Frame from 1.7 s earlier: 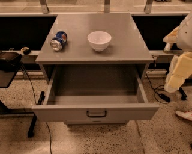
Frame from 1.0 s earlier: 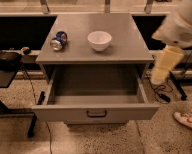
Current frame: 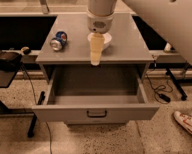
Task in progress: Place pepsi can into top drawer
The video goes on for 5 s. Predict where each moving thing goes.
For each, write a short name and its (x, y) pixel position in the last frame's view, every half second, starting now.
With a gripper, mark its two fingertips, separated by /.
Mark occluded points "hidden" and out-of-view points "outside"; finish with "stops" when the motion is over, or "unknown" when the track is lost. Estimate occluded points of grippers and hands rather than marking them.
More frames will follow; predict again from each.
blue pepsi can: (59, 41) (59, 41) (59, 41) (59, 41) (59, 41) (57, 41) (57, 41) (57, 41) (56, 41) (54, 38) (51, 31)
robot gripper: (95, 64)/(97, 26) (87, 58)/(94, 24) (77, 50)/(93, 22) (66, 40)/(92, 21) (56, 38)/(87, 27) (48, 38)/(79, 34) (41, 40)/(73, 37) (39, 44)/(71, 40) (44, 45)/(67, 41) (45, 42)/(61, 37) (43, 37)/(57, 29)

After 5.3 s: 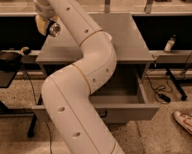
blue pepsi can: (51, 27) (55, 23) (59, 20) (68, 22) (75, 22) (77, 26) (75, 38) (73, 66) (74, 86) (76, 88) (86, 93)
robot gripper: (44, 35)/(54, 25) (52, 33)/(58, 22) (59, 31)/(62, 20) (66, 32)/(70, 22) (73, 33)/(76, 22) (75, 38)/(78, 25) (74, 49)/(76, 35) (73, 78)/(73, 61) (76, 97)/(74, 79) (78, 98)/(76, 81) (88, 102)/(86, 86)

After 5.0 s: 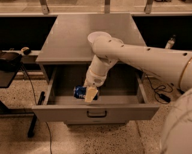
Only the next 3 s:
blue pepsi can: (86, 93) (91, 92) (93, 90) (93, 91) (95, 94) (97, 97) (97, 99)
robot gripper: (88, 102)/(86, 86) (92, 100)/(91, 86) (93, 99)/(92, 85) (93, 99)/(92, 84) (93, 102)/(91, 79) (96, 102)/(92, 74) (106, 98)/(99, 69)

